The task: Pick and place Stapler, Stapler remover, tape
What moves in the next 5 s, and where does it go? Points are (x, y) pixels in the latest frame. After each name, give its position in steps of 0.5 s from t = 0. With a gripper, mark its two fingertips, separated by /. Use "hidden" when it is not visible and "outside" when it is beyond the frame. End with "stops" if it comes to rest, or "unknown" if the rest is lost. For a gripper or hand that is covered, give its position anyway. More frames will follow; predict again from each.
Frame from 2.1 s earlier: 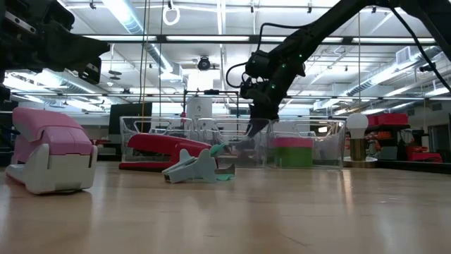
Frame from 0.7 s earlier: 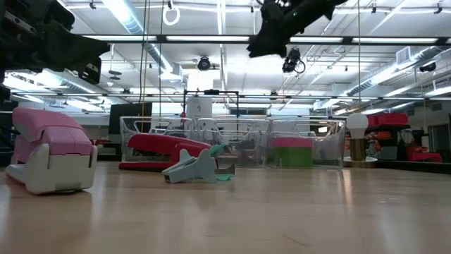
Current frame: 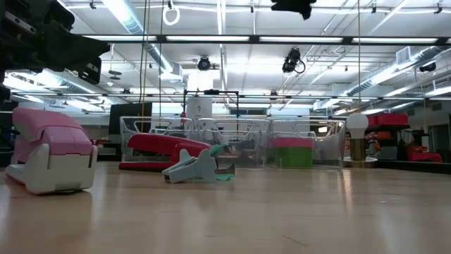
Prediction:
robot's right gripper: (270, 3)/(271, 11) outside outside outside outside outside outside outside outside outside outside

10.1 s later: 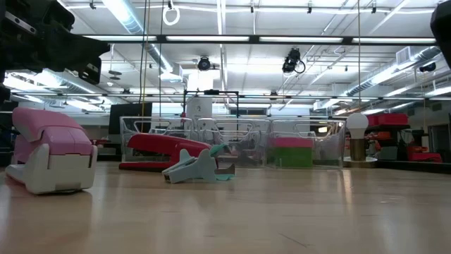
pink staple remover: hidden hidden hidden hidden hidden hidden hidden (358, 27) (274, 62) (255, 74) (235, 87)
robot's right gripper: outside outside outside outside outside outside outside outside (274, 55)/(274, 55) (241, 75)/(241, 75) (236, 78)/(236, 78)

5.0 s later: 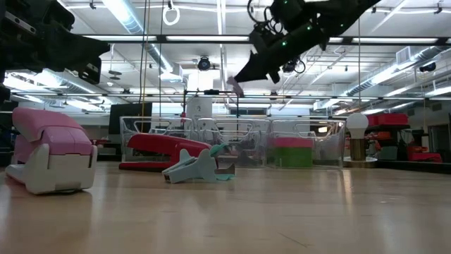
pink staple remover: (235, 87) (222, 116) (218, 119) (227, 128) (233, 139) (234, 145) (232, 152) stops
robot's right gripper: (236, 78)/(236, 78) (220, 110)/(220, 110) (219, 111)/(219, 111) (224, 119)/(224, 119) (233, 131)/(233, 131) (233, 131)/(235, 132) (227, 119)/(232, 122) (225, 72)/(228, 75) (221, 60)/(223, 66) (219, 43)/(220, 51) (222, 24)/(222, 26)

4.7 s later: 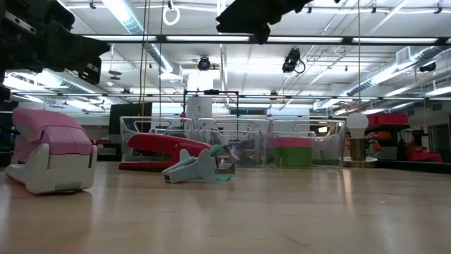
robot's right gripper: (221, 25)/(221, 32) (222, 26)/(222, 26) (232, 39)/(232, 39) (281, 51)/(281, 51) (324, 71)/(324, 71) (343, 71)/(343, 71) (348, 69)/(347, 69) (355, 66)/(355, 66) (359, 69)/(359, 69) (362, 61)/(362, 61) (362, 60)/(362, 60)

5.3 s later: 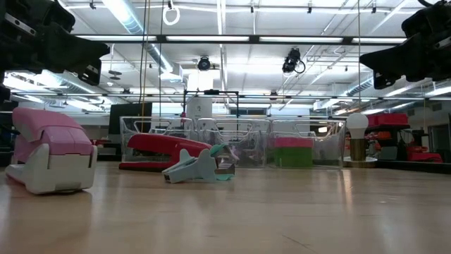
robot's left gripper: (106, 48)/(105, 48) (106, 48)/(105, 48) (106, 48)/(105, 48) (106, 48)/(105, 48) (106, 48)/(105, 48) (106, 48)/(105, 48) (106, 45)/(106, 44) (101, 13)/(101, 13) outside outside outside

